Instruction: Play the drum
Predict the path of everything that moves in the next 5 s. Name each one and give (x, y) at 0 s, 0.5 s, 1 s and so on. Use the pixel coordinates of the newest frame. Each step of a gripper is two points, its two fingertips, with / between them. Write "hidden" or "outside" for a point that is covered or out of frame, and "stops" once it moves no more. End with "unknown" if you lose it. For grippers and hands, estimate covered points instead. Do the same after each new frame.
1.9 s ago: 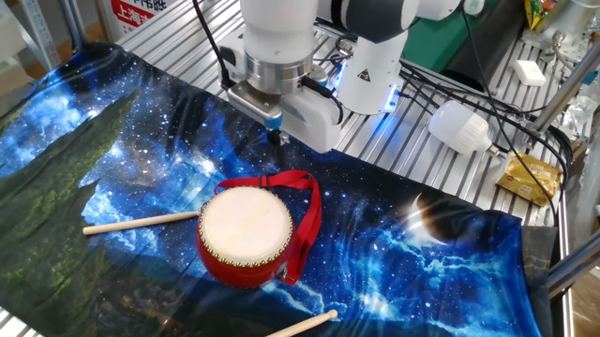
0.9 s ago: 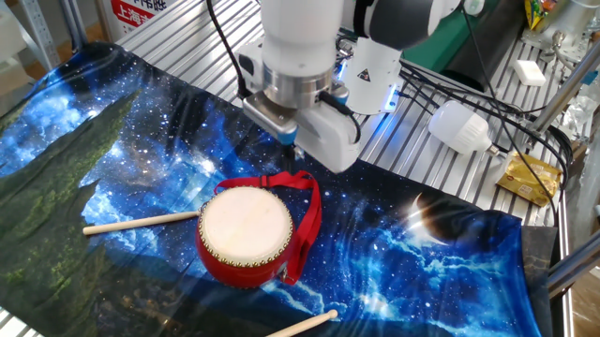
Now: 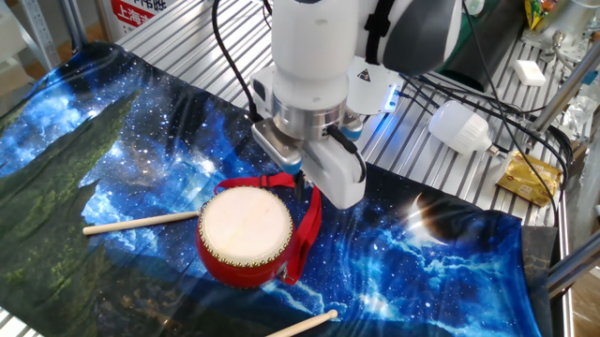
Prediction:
gripper: (302, 197)/(302, 197) (301, 203)/(301, 203) (300, 203)/(300, 203) (300, 204)/(300, 204) (300, 204)/(300, 204) (300, 204)/(300, 204) (300, 204)/(300, 204) (302, 209)/(302, 209) (304, 216)/(304, 216) (304, 231)/(304, 231) (302, 249)/(302, 249)

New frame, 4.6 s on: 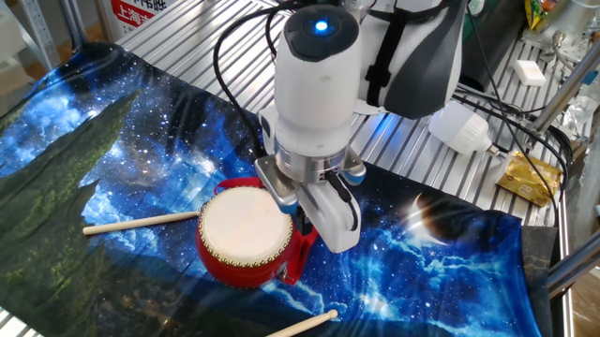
gripper: (304, 231)/(304, 231) (301, 261)/(301, 261) (300, 276)/(300, 276) (295, 292)/(295, 292) (287, 307)/(287, 307) (280, 311)/(280, 311) (276, 312)/(276, 312) (276, 312)/(276, 312) (277, 312)/(277, 312) (276, 315)/(276, 315) (268, 323)/(268, 323)

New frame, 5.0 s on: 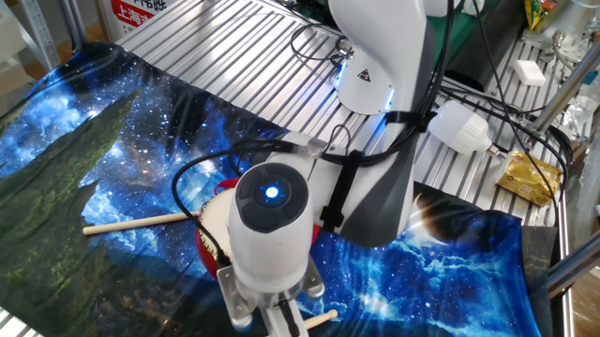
gripper: (270, 321)/(270, 321) (261, 330)/(261, 330) outside outside outside outside outside outside outside (242, 330)/outside (241, 332)/outside

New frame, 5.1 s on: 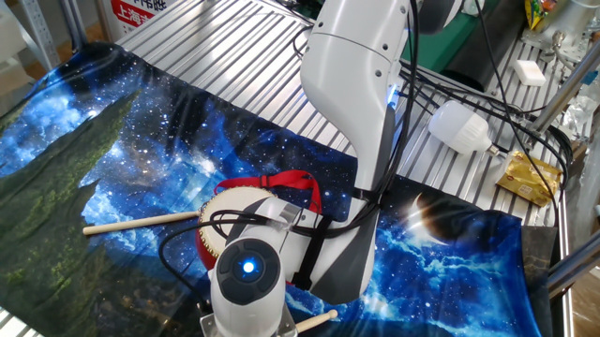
wooden drumstick: (279, 334) (279, 334) (280, 335) (280, 335) (280, 335) (280, 335) (280, 331) (279, 322) (277, 310) (277, 304) (277, 304)
gripper: (241, 332)/outside (241, 332)/outside (241, 332)/outside (241, 332)/outside (241, 332)/outside outside outside (250, 333)/(252, 335) (249, 323)/(250, 327) (247, 317)/(249, 320) (248, 317)/(250, 321)

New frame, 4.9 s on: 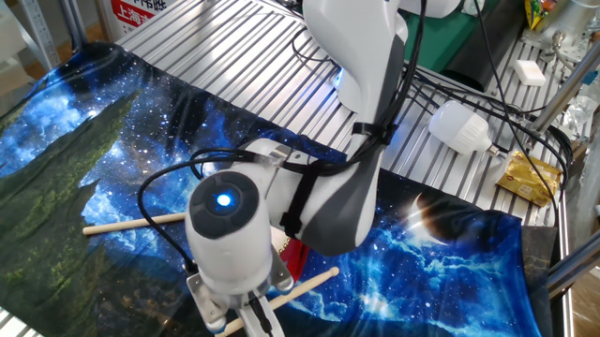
wooden drumstick: (277, 303) (278, 306) (277, 308) (278, 304) (277, 295) (261, 273) (242, 258) (224, 248) (210, 242) (203, 237) (203, 236)
gripper: (248, 317)/(250, 321) (248, 318)/(249, 322) (246, 319)/(247, 322) (248, 314)/(249, 318) (247, 306)/(248, 309) (234, 290)/(236, 293) (206, 267)/(208, 271) (184, 260)/(186, 264) (178, 257)/(180, 260) (175, 254)/(177, 257) (175, 252)/(177, 254)

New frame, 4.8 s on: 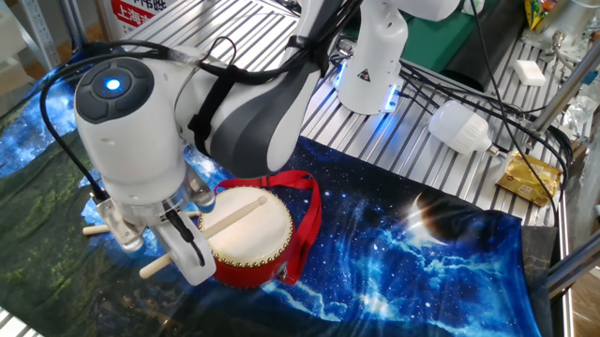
wooden drumstick: (203, 236) (203, 235) (206, 236) (205, 238) (199, 243) (194, 248) (195, 245) (202, 238) (215, 238) (229, 246) (241, 261)
gripper: (175, 254)/(177, 257) (175, 252)/(178, 255) (179, 254)/(181, 256) (178, 259)/(180, 262) (173, 258)/(175, 261) (166, 259)/(168, 262) (168, 259)/(169, 262) (176, 252)/(178, 254) (181, 251)/(183, 254) (196, 257)/(198, 260) (204, 266)/(205, 269)

